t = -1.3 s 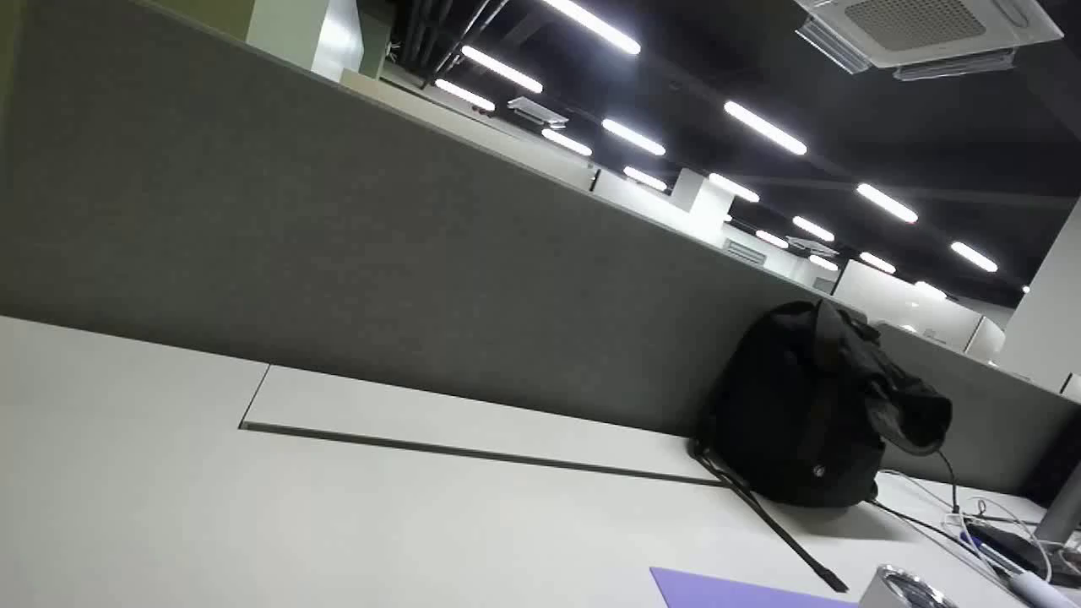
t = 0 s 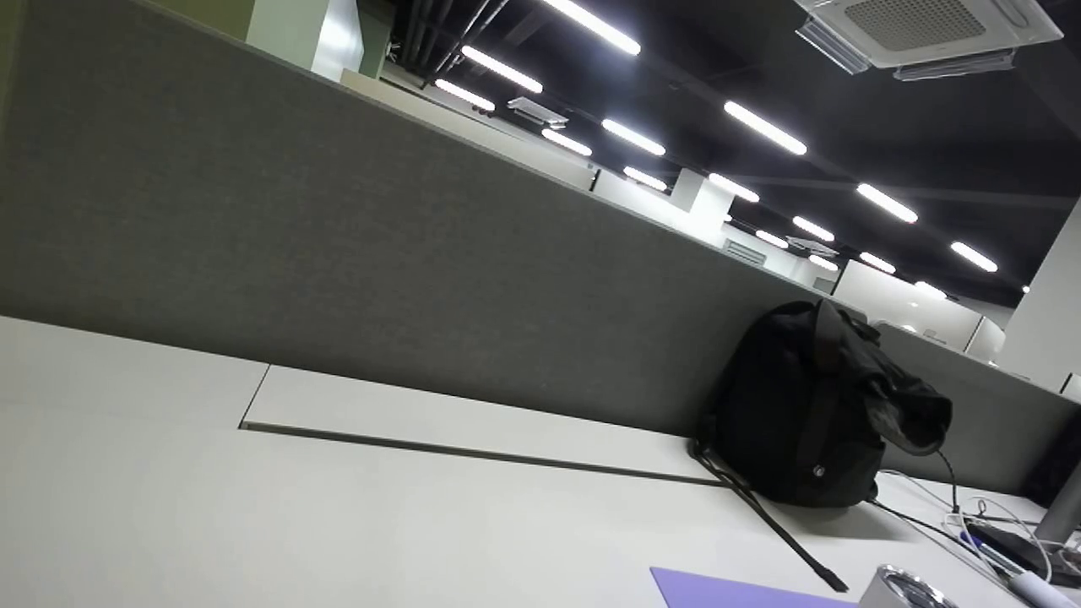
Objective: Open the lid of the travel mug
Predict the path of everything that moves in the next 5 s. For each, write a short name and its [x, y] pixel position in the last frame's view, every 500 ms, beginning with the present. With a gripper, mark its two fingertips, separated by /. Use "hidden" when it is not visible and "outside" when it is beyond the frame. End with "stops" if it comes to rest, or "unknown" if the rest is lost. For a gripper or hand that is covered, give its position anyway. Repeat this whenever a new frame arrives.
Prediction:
gripper: outside [986, 497]/[974, 502] [1004, 547]/[1003, 547] [1005, 547]/[1004, 547] [946, 545]/[945, 545] [922, 577]/[922, 577] [912, 597]/[912, 597] [911, 597]/[911, 597] [917, 596]/[917, 596] [919, 598]/[918, 599] [916, 605]/[916, 605]

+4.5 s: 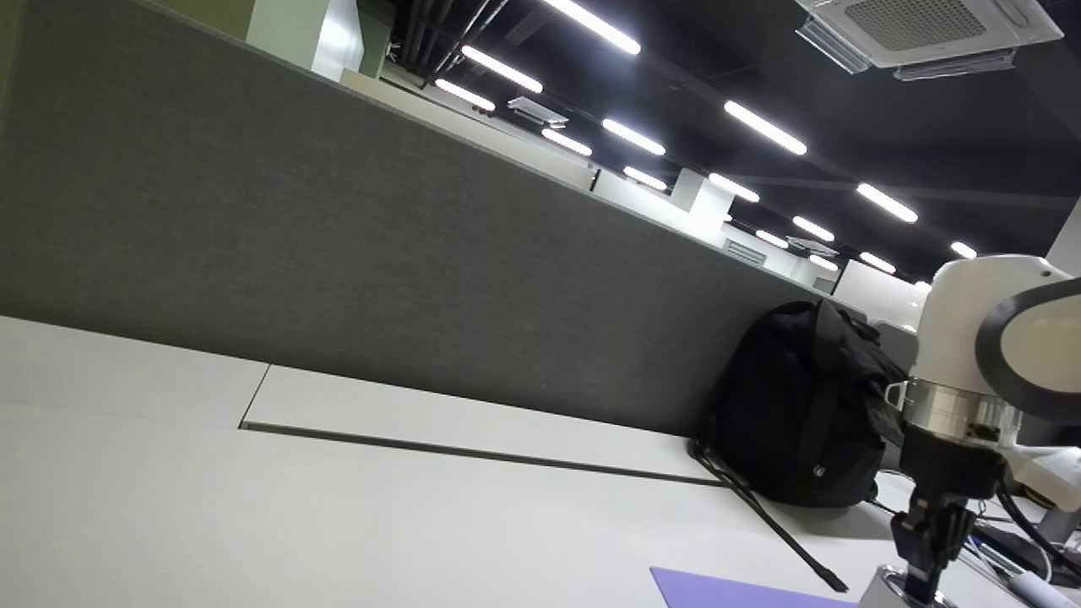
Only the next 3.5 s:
gripper: [919, 598]/[918, 598] [917, 604]/[916, 604] [913, 600]/[913, 601] [912, 597]/[912, 597] [904, 577]/[904, 577] [909, 503]/[909, 503] [937, 473]/[928, 476] [961, 468]/[934, 474]

